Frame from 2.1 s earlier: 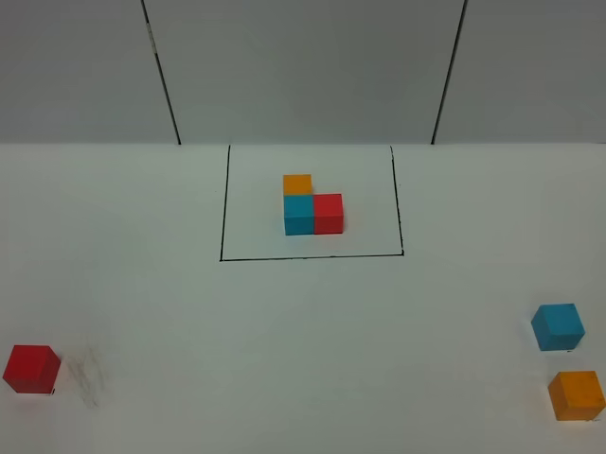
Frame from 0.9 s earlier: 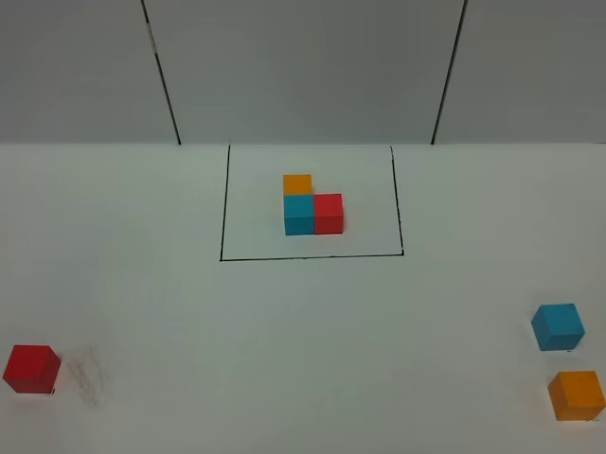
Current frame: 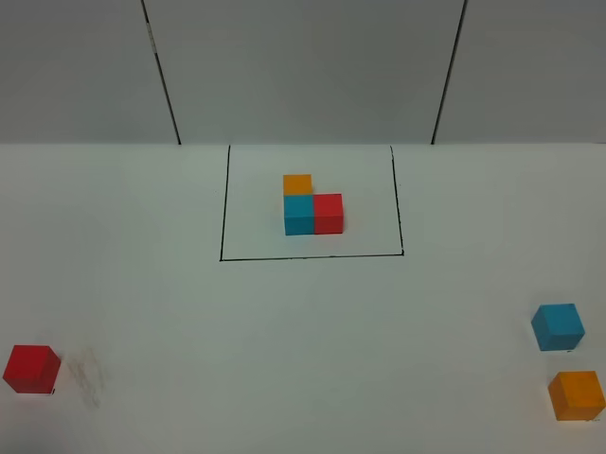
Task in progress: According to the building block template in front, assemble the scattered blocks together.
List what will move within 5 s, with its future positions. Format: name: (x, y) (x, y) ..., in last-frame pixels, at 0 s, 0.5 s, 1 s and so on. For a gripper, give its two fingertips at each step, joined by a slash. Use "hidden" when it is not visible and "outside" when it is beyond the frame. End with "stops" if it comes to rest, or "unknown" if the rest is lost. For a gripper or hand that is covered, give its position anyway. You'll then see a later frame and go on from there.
red cube: (32, 369) (32, 369) (32, 369) (32, 369) (32, 369) (32, 369) (32, 369) (32, 369) (30, 368) (75, 311) (172, 283)
left gripper: outside outside outside outside (24, 348)/(0, 353) (40, 361)/(0, 367) (51, 372)/(0, 377) (57, 378)/(0, 383) (47, 375)/(6, 377) (87, 319)/(54, 315) (180, 302)/(160, 282)

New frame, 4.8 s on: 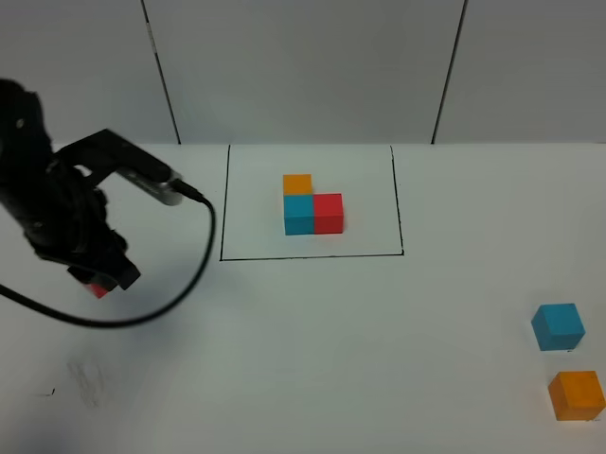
red cube: (101, 276) (278, 292) (361, 357) (367, 371) (350, 365) (349, 362) stops
left gripper: (112, 286)/(83, 278) (282, 327)/(274, 289) (363, 397)/(359, 352) (372, 415)/(366, 369) (359, 409)/(351, 363) (370, 387)/(363, 343) (381, 367)/(373, 323) outside outside outside outside

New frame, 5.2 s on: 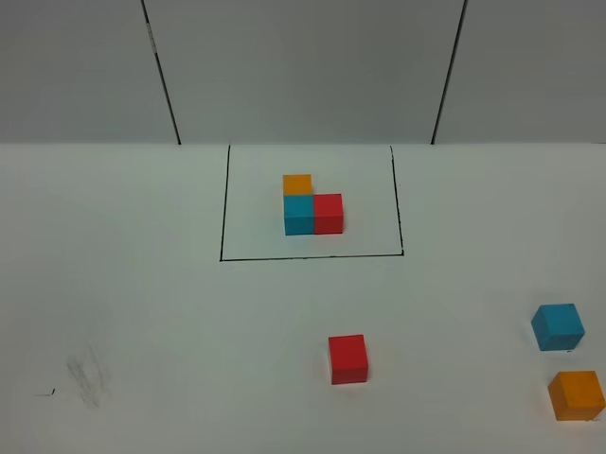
right gripper: outside outside outside outside outside outside outside (601, 298)/(604, 296) (562, 319)/(604, 314) (539, 317)/(604, 313) (527, 330)/(596, 325)

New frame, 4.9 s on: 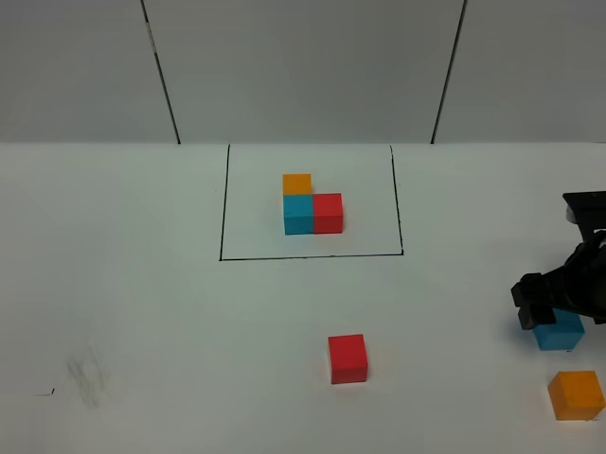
blue cube: (558, 327) (557, 327) (550, 320) (555, 291) (483, 278) (368, 274) (286, 291) (274, 308) (269, 332) (276, 349) (289, 357)
right gripper: (529, 326)/(598, 322) (521, 340)/(589, 336) (534, 335)/(578, 331) (538, 306)/(583, 302) (475, 305)/(507, 288) (374, 318)/(386, 283) (299, 344)/(299, 298) (285, 360)/(286, 314) (283, 382)/(279, 336) (288, 398)/(282, 351) (294, 404)/(290, 358)

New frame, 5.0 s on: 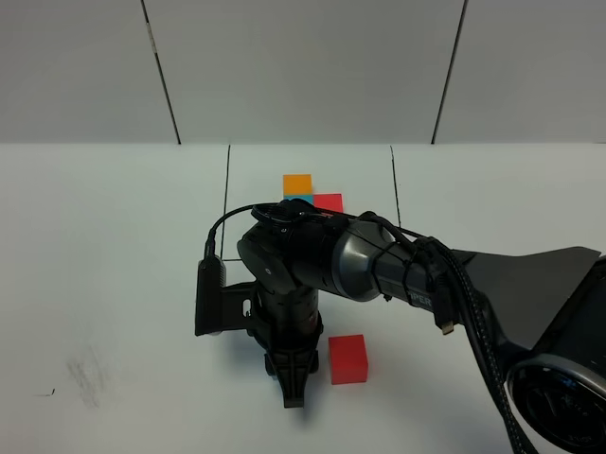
blue cube: (289, 357) (296, 372) (298, 369) (301, 366) (304, 362) (309, 358) (308, 357) (305, 357) (308, 357) (312, 358) (317, 359)
right gripper: (294, 404)/(290, 358) (298, 417)/(297, 370) (302, 411)/(300, 365) (306, 406)/(303, 361) (311, 400)/(308, 356) (318, 394)/(314, 351) (317, 392)/(313, 350) (314, 391)/(311, 349) (316, 391)/(313, 349) (319, 391)/(318, 350) (323, 392)/(322, 350)

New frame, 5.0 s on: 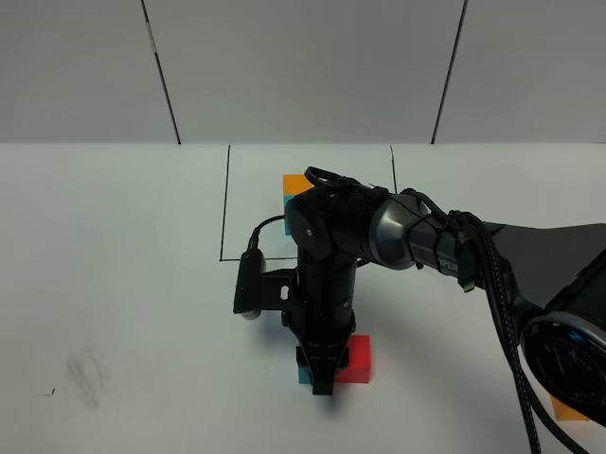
right gripper: (323, 392)/(322, 350) (323, 392)/(322, 350) (321, 392)/(321, 350) (321, 392)/(322, 351) (320, 400)/(324, 341) (313, 376)/(322, 310) (378, 300)/(412, 252) (486, 208)/(556, 185) (558, 323)/(603, 318) (563, 380)/(604, 376) (555, 384)/(604, 380)

